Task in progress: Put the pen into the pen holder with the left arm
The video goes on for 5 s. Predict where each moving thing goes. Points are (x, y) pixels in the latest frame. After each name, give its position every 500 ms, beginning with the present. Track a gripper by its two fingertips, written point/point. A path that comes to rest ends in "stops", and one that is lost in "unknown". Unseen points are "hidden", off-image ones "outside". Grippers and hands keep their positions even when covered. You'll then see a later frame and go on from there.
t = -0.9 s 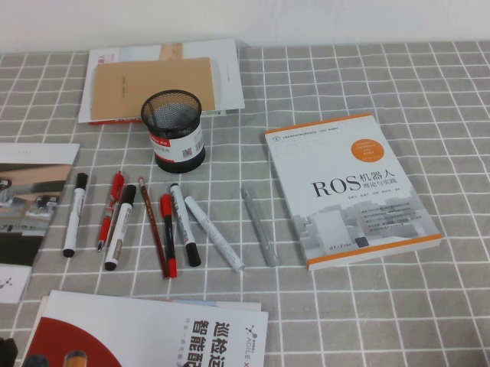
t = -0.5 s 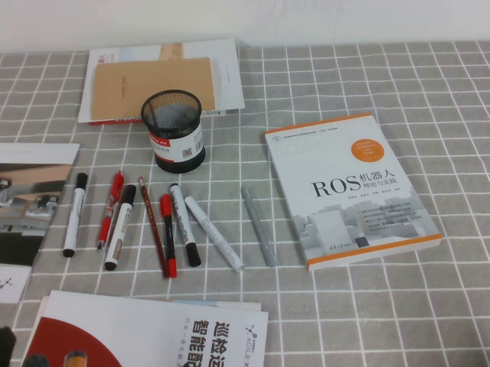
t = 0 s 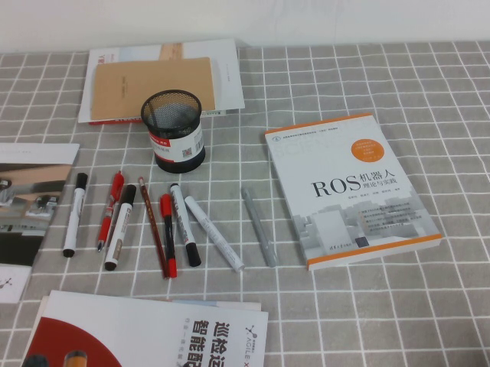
white marker with black cap: (75, 215) (75, 215) (75, 215) (75, 215) (75, 215) (75, 215) (77, 214) (80, 213) (69, 163) (77, 125) (96, 94)
left gripper: outside outside outside (23, 242)/(60, 244) (33, 235)/(68, 237) (46, 226)/(77, 229) (58, 224)/(82, 226) (69, 226)/(83, 228) (60, 170)/(74, 172) (69, 132)/(84, 134) (90, 107)/(106, 108)

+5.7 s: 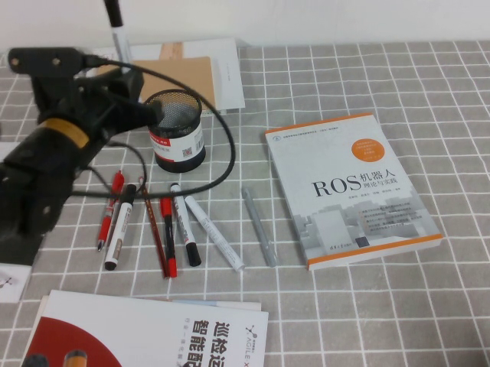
white marker with black cap: (123, 52) (147, 60) (159, 77) (166, 106) (167, 112) stops
left gripper: (120, 72)/(136, 72) (141, 68)/(157, 67) (153, 84)/(168, 83) (136, 83)/(164, 82) (66, 79)/(100, 80) outside outside outside outside outside outside

